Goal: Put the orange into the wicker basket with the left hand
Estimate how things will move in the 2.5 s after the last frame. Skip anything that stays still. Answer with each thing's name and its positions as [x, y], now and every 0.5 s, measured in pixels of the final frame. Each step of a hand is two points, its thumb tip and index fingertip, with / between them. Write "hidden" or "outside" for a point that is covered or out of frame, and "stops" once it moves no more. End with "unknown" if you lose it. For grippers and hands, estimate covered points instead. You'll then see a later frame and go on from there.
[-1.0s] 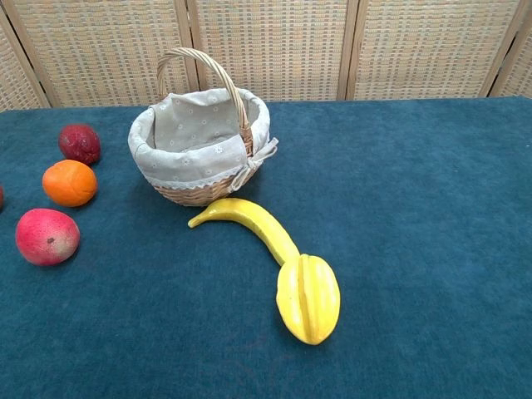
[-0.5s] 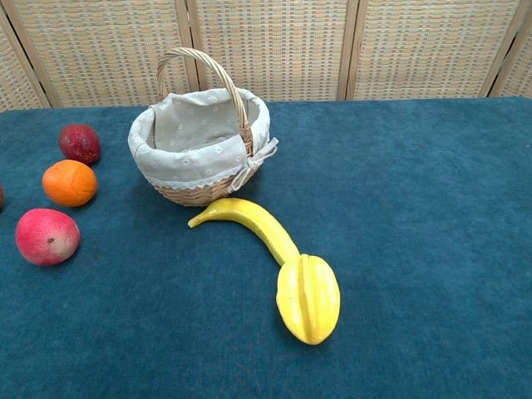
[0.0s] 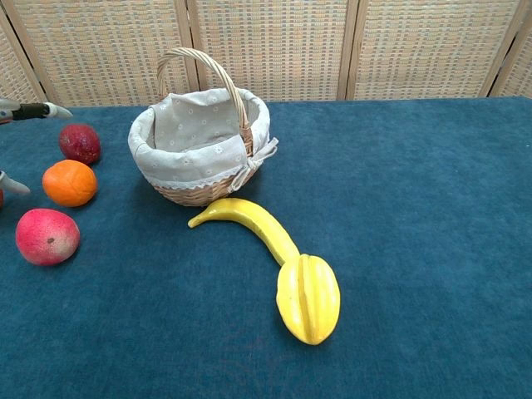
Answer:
orange: [70, 183] [69, 184] [61, 131] [97, 49] [189, 138] [194, 152]
left robot hand: [28, 191]/[71, 116] [57, 208]/[90, 166] [61, 151]/[80, 110] [101, 74]/[114, 22] [146, 100]/[156, 13] outside

